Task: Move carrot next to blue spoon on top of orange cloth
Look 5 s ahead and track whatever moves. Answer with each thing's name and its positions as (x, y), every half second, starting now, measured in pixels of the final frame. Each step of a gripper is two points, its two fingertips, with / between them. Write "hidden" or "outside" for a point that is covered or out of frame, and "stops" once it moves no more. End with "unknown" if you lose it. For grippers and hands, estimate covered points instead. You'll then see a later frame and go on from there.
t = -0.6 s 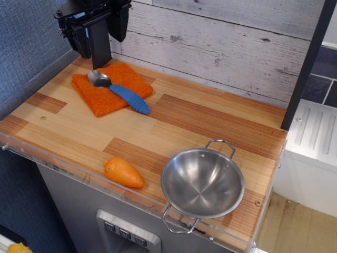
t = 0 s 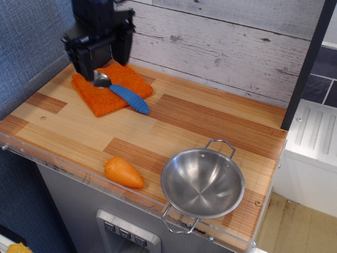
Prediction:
orange toy carrot: (123, 172) (123, 172) (123, 172) (123, 172) (123, 172) (123, 174) (127, 159) (135, 119) (144, 80) (171, 78) (178, 87)
black robot gripper: (89, 79)/(123, 64) (98, 120)/(131, 101) (108, 161)/(139, 138) (113, 176)/(144, 154) (114, 185)/(144, 164) (110, 187)/(138, 168) (112, 172)/(137, 155) (119, 131)/(146, 116) (127, 91)/(155, 77) (156, 87)/(182, 76) (165, 95)/(188, 86)

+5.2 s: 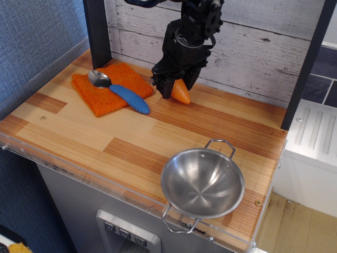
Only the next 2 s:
orange toy carrot: (179, 90) (178, 92) (175, 94) (174, 96) (188, 97)
black robot gripper: (166, 98)/(189, 90) (163, 103)/(189, 93) (159, 106)/(189, 95) (156, 93)/(188, 82) (150, 70)/(185, 56)

